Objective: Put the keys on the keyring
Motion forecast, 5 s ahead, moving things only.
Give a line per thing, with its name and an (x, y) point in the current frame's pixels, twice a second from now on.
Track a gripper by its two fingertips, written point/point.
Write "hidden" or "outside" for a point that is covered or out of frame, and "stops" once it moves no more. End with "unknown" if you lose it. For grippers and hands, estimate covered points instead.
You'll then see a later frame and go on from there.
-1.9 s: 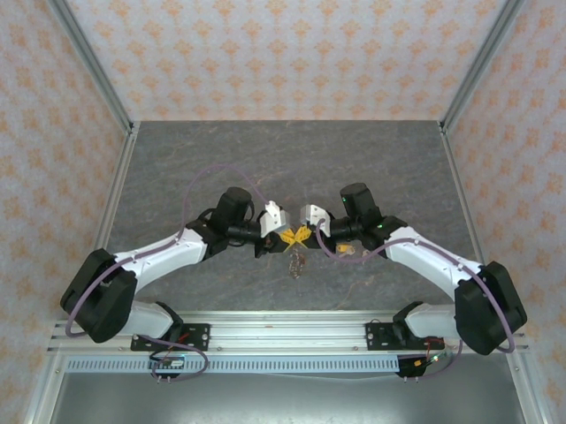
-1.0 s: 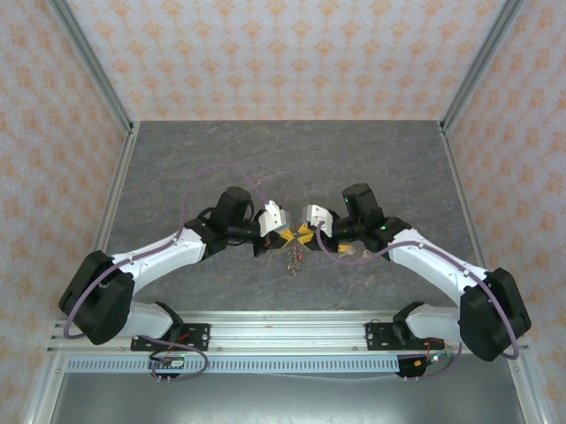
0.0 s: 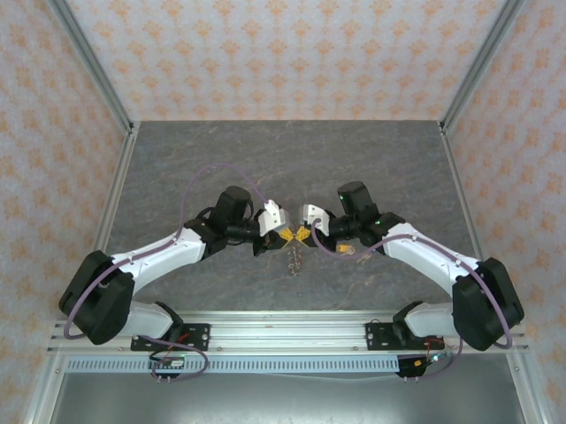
robot's right gripper: (298, 237)/(298, 237) (297, 238)/(298, 233) (297, 237)/(298, 232) (297, 236)/(297, 236) (296, 236)/(296, 236) (301, 239)/(303, 230) (348, 214)/(359, 215) (358, 245)/(370, 250) (355, 242)/(362, 247) (354, 245)/(360, 249) (354, 246)/(356, 248)

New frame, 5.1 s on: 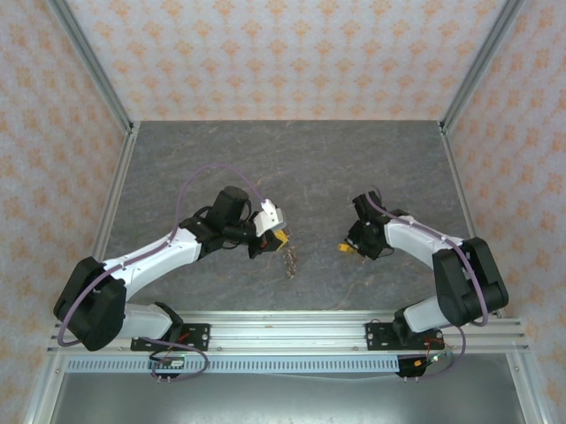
robot's right gripper: (354, 246)/(356, 248) (355, 245)/(357, 247) (355, 247)/(357, 248) (355, 246)/(357, 248) (355, 246)/(357, 248) (355, 247)/(357, 248) (355, 247)/(358, 248) (356, 245)/(358, 247) (355, 246)/(358, 248) (356, 247)/(356, 247) (342, 218)/(342, 218)

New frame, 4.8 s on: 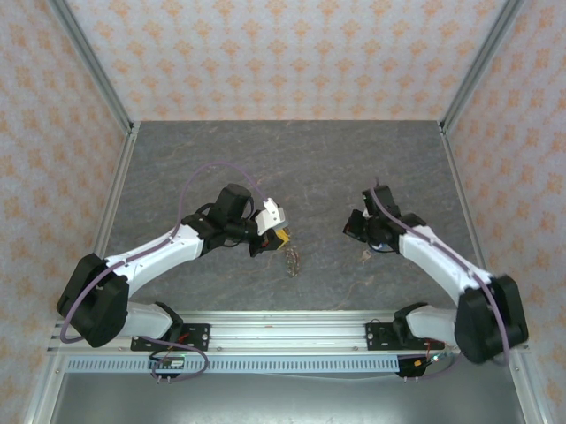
key with yellow tag: hidden hidden (318, 238) (304, 241) (298, 239) (297, 240) (296, 240) (295, 239) (295, 238) stops
robot's right gripper: (349, 228)/(349, 228) (331, 227)/(331, 227) (316, 235)/(316, 235) (302, 235)/(302, 235) (295, 233)/(295, 233) (295, 235)/(295, 235) (293, 235)/(293, 235) (293, 233)/(293, 233) (294, 230)/(294, 230) (298, 229)/(298, 229) (299, 228)/(299, 228)

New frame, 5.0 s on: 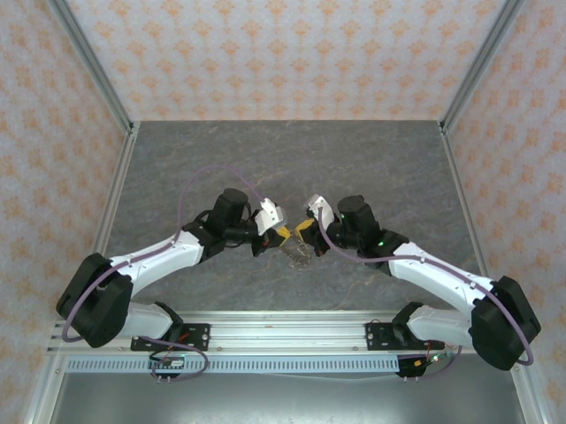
robot's left gripper: (289, 236)/(289, 236) (290, 233)/(291, 235) (288, 233)/(290, 238) (294, 232)/(297, 240) (295, 229)/(298, 238) (294, 225)/(298, 233) (294, 227)/(297, 233) (294, 228)/(297, 234) (294, 227)/(298, 234) (295, 228)/(298, 233) (297, 232)/(297, 232)

